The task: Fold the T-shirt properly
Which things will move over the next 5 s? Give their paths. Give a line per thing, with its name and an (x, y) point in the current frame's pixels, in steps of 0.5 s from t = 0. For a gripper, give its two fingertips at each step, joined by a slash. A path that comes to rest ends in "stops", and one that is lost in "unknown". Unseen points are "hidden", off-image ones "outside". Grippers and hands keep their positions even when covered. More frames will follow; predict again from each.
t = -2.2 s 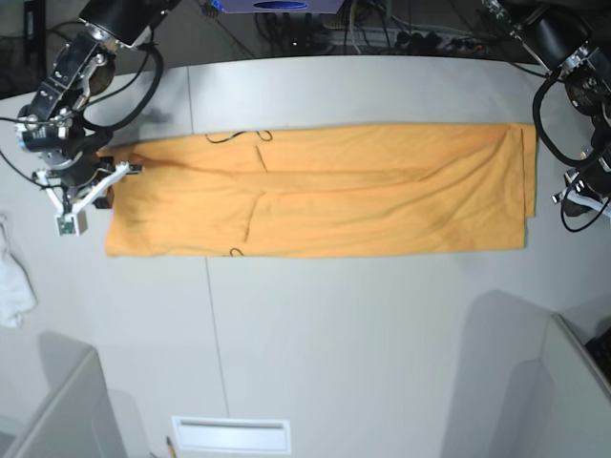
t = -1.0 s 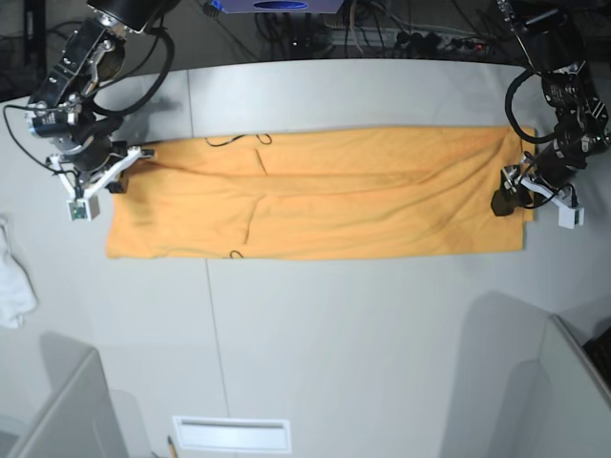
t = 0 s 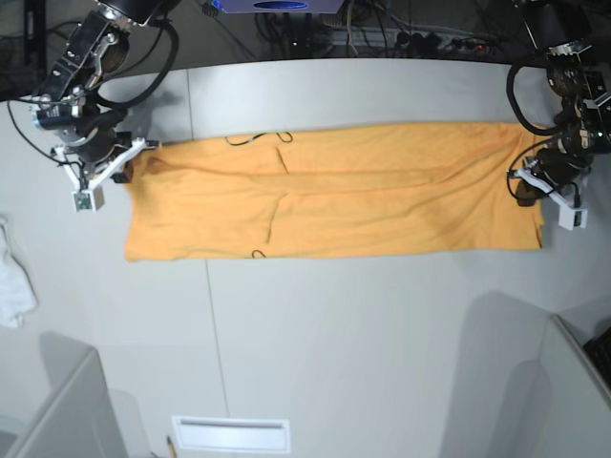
orange T-shirt: (335, 192) (294, 194) (282, 194) (277, 194) stops
robot's left gripper: (517, 204)/(516, 204) (414, 216)/(412, 216) (330, 218)/(328, 217) (306, 221)/(304, 220) (291, 215)/(289, 215) (294, 216)/(289, 216) (252, 201)/(214, 192) (290, 222)/(280, 220) (462, 186)/(462, 186) (503, 180)/(503, 180) (483, 180)/(483, 180)
robot's right gripper: (124, 186)/(124, 186) (124, 186)/(124, 186) (124, 187)/(123, 187) (123, 191)/(123, 191) (123, 191)/(123, 191) (128, 191)/(128, 191) (128, 191)/(128, 191) (122, 205)/(122, 205) (127, 246)/(94, 232) (136, 227)/(111, 211) (180, 213)/(160, 202)

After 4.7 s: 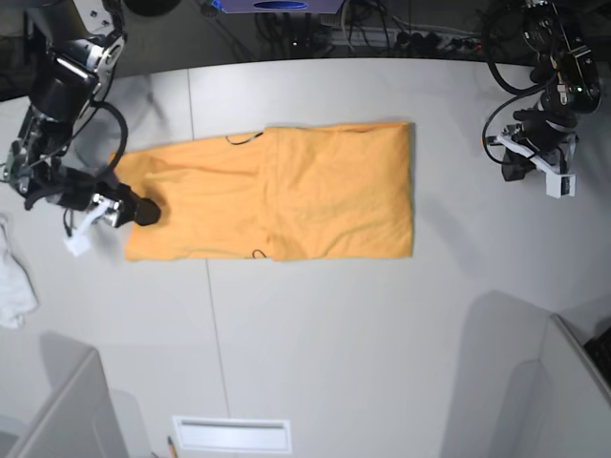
orange T-shirt: (273, 194) (273, 194) (278, 195) (275, 199) (271, 207) (289, 211) (299, 212) (298, 212) (300, 213) (307, 211) (309, 210)
robot's left gripper: (505, 178)/(505, 178) (472, 187)/(472, 187) (470, 195)/(470, 195) (440, 181)/(440, 181) (385, 196)/(384, 195) (360, 206)/(360, 206) (362, 200)/(362, 200) (366, 196)/(366, 196) (366, 196)/(365, 195) (443, 180)/(443, 180) (471, 179)/(471, 178)
robot's right gripper: (155, 217)/(134, 204) (189, 212)/(169, 202) (201, 211)/(182, 204) (191, 203)/(190, 203) (180, 242)/(179, 242) (271, 241)/(269, 241) (306, 235)/(303, 236) (297, 232)/(295, 233) (304, 236)/(302, 238) (354, 227)/(322, 244) (409, 211)/(374, 230)

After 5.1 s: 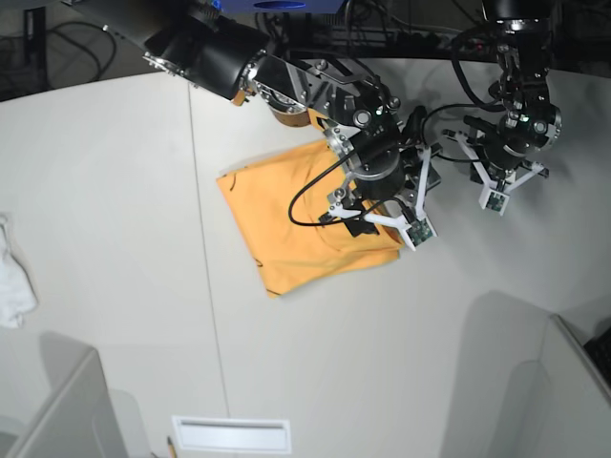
orange T-shirt: (309, 210) (309, 210) (309, 210) (310, 208) (312, 198) (315, 189) (317, 181) (300, 173) (291, 168) stops
robot's left gripper: (471, 179)/(471, 179) (423, 174)/(423, 174) (394, 191)/(358, 187) (379, 207)/(351, 219) (353, 208)/(348, 209) (350, 208)/(346, 201) (327, 212)/(328, 205) (300, 208)/(301, 201) (289, 206)/(290, 199) (287, 216)/(290, 201) (268, 317)/(269, 255)
robot's right gripper: (415, 215)/(380, 235) (246, 258)/(246, 258) (193, 208)/(193, 208) (184, 206)/(184, 206) (143, 193)/(143, 193) (108, 151)/(108, 151) (130, 126)/(130, 126) (129, 103)/(129, 103) (135, 104)/(135, 104) (141, 104)/(141, 104) (139, 109)/(139, 109)

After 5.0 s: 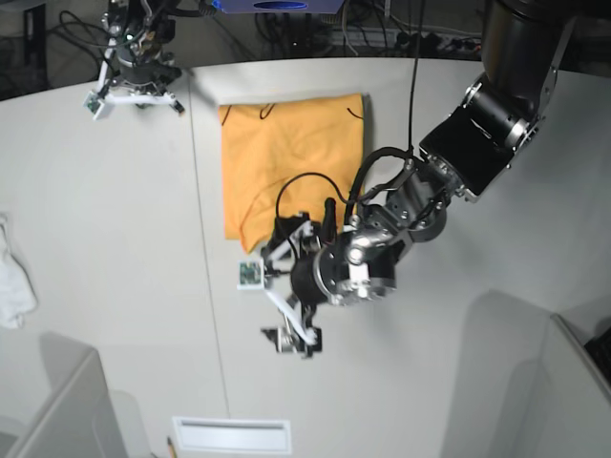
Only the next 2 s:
robot's left gripper: (268, 317)/(269, 255) (380, 237)/(380, 237) (398, 85)/(398, 85) outside outside
robot's right gripper: (139, 109)/(139, 109) (124, 105)/(124, 105) (144, 35)/(144, 35) outside outside

